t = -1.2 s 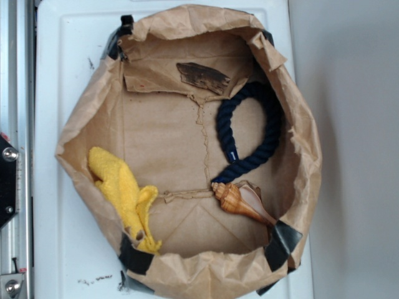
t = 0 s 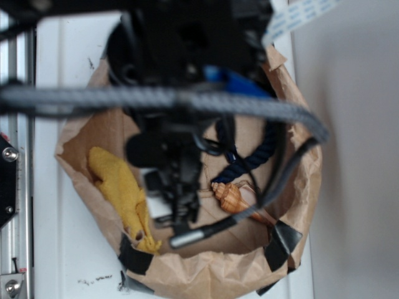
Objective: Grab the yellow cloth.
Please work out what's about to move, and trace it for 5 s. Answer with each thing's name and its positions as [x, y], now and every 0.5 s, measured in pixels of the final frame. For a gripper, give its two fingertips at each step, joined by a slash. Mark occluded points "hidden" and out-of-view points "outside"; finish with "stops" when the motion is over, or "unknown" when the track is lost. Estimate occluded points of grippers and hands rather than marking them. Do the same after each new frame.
yellow cloth: [124, 197] [124, 197] [124, 197] [124, 197] [124, 197] [124, 197] [124, 197] [122, 200] [121, 202] hidden [138, 219]
gripper: [141, 118]/[158, 192] [155, 142]/[180, 195] [161, 161]/[186, 205] [176, 157]/[195, 201] [180, 153]/[198, 197] [133, 182]/[150, 228] [124, 194]/[139, 235] [121, 202]/[131, 229] [116, 208]/[122, 224] [120, 208]/[126, 225] [127, 208]/[133, 227]

